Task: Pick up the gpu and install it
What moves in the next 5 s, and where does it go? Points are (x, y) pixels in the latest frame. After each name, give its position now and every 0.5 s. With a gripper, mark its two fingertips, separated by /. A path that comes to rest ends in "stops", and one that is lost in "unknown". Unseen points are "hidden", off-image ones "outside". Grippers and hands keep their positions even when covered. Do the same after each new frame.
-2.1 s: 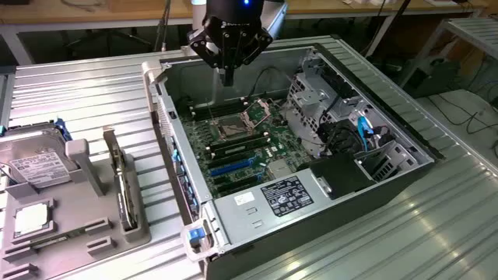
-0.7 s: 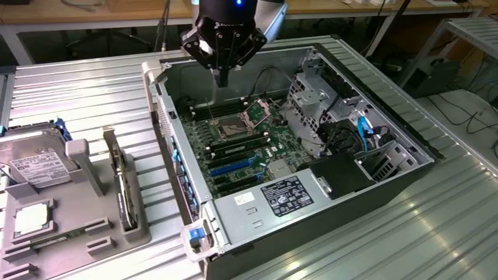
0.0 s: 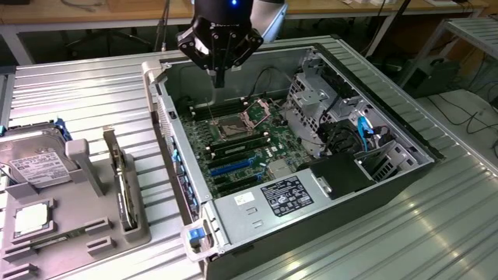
gripper: (219, 84)/(219, 84) (214, 85)/(214, 85) (209, 87)/(209, 87) (206, 87)/(206, 87) (202, 89)/(201, 89) (199, 90)/(198, 90) (195, 91)/(195, 91) (193, 92)/(192, 92) (190, 93)/(190, 93) (187, 94)/(187, 94) (185, 95)/(184, 95)

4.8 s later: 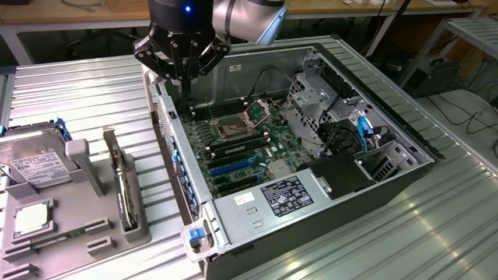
gripper: (186, 94)/(186, 94) (183, 95)/(183, 95) (179, 97)/(179, 97) (176, 98)/(176, 98) (173, 100)/(172, 100) (169, 101)/(169, 101) (165, 103)/(164, 103) (158, 106)/(158, 106) (152, 108)/(152, 108) (148, 109)/(148, 109) (144, 111)/(144, 111)

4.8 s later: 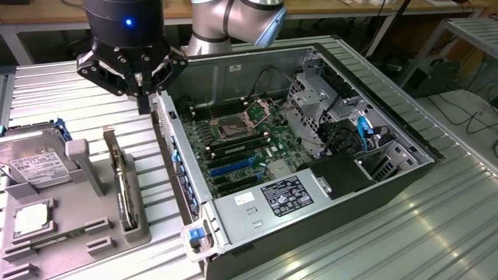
gripper: (146, 110)/(145, 110) (142, 111)/(142, 111) (137, 113)/(136, 113) (129, 115)/(129, 115) (124, 116)/(123, 116) (118, 118)/(118, 118) (113, 120)/(112, 120) (107, 122)/(107, 122) (101, 124)/(101, 124) (94, 126)/(94, 126) (87, 129)/(86, 129)

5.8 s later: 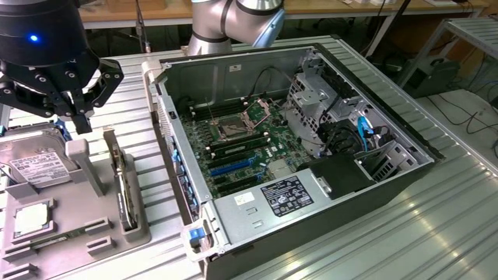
gripper: (85, 129)/(85, 129) (85, 129)/(85, 129) (89, 128)/(81, 130) (96, 126)/(73, 132) (104, 123)/(63, 133) (107, 122)/(60, 133) (109, 125)/(62, 134) (111, 130)/(66, 139) (115, 133)/(71, 141) (116, 135)/(73, 145) (117, 139)/(74, 151)

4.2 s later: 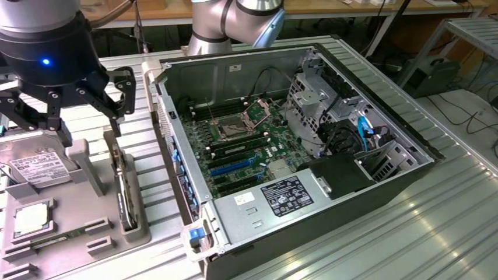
gripper: (116, 133)/(72, 142) (116, 136)/(73, 147) (118, 143)/(75, 155) (120, 150)/(78, 162) (122, 154)/(80, 165) (123, 157)/(82, 168) (124, 161)/(85, 172) (126, 164)/(87, 176) (127, 168)/(89, 179) (130, 171)/(92, 182) (132, 177)/(94, 189)

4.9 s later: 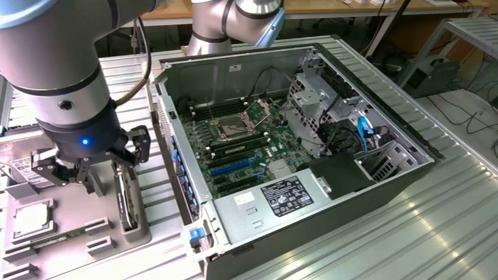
gripper: (131, 176)/(94, 188) (133, 180)/(96, 191) (135, 183)/(99, 195) (137, 186)/(102, 197) (139, 190)/(104, 200) (139, 191)/(105, 201) (140, 191)/(106, 202) (141, 192)/(107, 202) (138, 193)/(110, 201) (135, 194)/(114, 201) (133, 195)/(117, 200)

